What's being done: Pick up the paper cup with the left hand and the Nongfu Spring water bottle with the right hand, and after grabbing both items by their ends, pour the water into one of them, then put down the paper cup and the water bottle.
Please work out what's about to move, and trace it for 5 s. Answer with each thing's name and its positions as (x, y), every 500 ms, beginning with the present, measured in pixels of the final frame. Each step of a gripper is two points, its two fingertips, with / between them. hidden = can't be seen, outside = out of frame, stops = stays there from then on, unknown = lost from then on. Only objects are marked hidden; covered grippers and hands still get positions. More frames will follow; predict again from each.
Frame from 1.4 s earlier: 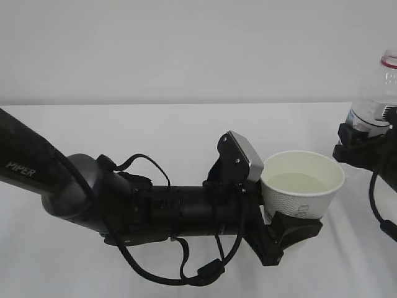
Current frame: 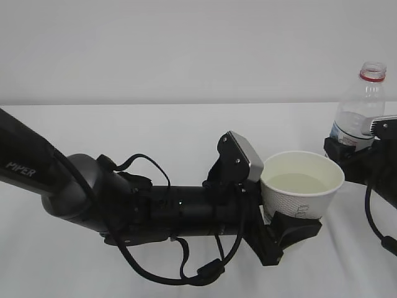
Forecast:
white paper cup: (298, 199) (298, 199) (298, 199) (298, 199) (296, 196) (283, 184) (249, 160) (205, 139) (155, 136) (105, 134) (70, 130)
clear water bottle with red label: (353, 129) (352, 132) (352, 135) stops
robot's left gripper: (300, 203)/(321, 230) (300, 203)/(321, 230) (300, 203)/(321, 230) (300, 203)/(321, 230) (300, 202)/(321, 230) (286, 190)/(308, 213) (253, 166)/(273, 183) (211, 145)/(229, 157) (156, 148)/(174, 156) (104, 142)/(123, 144) (79, 137)/(99, 137)
robot's right gripper: (325, 143)/(350, 140) (323, 143)/(352, 140) (321, 140)/(354, 136) (320, 142)/(357, 138) (323, 159)/(361, 156) (338, 159)/(378, 157) (348, 179)/(388, 177) (353, 173)/(394, 171) (354, 173)/(396, 171) stops

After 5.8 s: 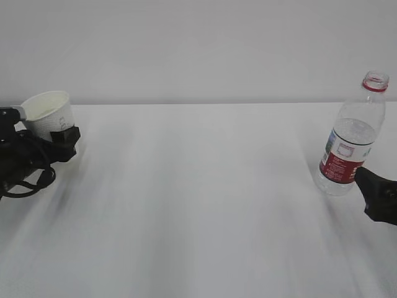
white paper cup: (53, 126) (56, 132) (58, 133) (58, 134) stops
robot's left gripper: (60, 134)/(83, 133) (63, 140)/(85, 139) (64, 140)/(86, 139) (61, 140)/(91, 139) (64, 140)/(94, 140) (62, 140)/(92, 140) (58, 146)/(88, 146) (55, 170)/(86, 168) (45, 156)/(77, 155) (41, 133)/(71, 132) (44, 113)/(71, 114)
robot's right gripper: (356, 173)/(396, 171) (356, 173)/(396, 171) (356, 173)/(396, 171) (356, 173)/(396, 171) (357, 173)/(396, 171) (357, 173)/(396, 171) (357, 173)/(396, 171) (357, 173)/(396, 171) (352, 174)/(390, 171) (371, 134)/outside (396, 115)/outside

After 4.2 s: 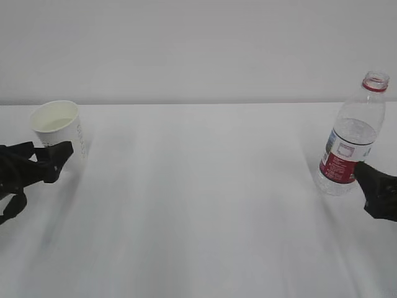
robot's left gripper: (44, 148)/(75, 148) (39, 126)/(69, 125) (43, 107)/(69, 107) (31, 79)/(59, 80) (0, 60)/(32, 61) outside/(7, 67) outside outside outside outside outside
robot's right gripper: (354, 167)/(393, 165) (378, 126)/outside outside outside outside outside outside outside stops

